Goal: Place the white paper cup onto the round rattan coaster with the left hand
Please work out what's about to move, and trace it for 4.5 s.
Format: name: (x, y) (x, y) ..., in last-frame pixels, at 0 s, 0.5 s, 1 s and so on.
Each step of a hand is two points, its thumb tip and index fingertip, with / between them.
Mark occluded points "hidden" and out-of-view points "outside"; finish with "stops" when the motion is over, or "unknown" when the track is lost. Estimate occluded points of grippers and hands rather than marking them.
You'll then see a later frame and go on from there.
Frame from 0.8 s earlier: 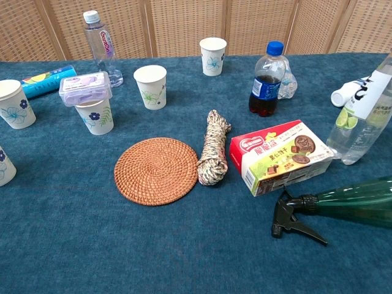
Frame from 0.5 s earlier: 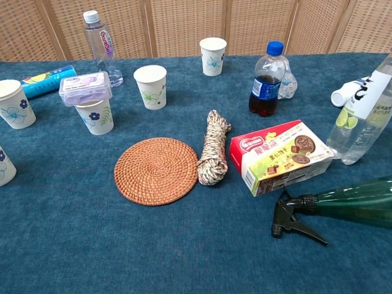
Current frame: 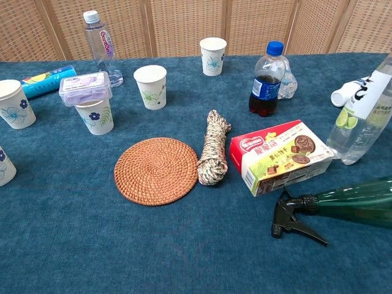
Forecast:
white paper cup with blue flowers: (0, 160) (0, 160) (0, 160) (3, 155) (29, 141) (94, 128) (151, 142) (154, 145) (151, 147) (148, 148)
left robot hand: outside outside outside outside (29, 143)/(42, 109) (101, 131)/(112, 96) (159, 145)/(170, 111) (162, 153)/(178, 103) (134, 139)/(158, 74) (63, 58)/(88, 23)

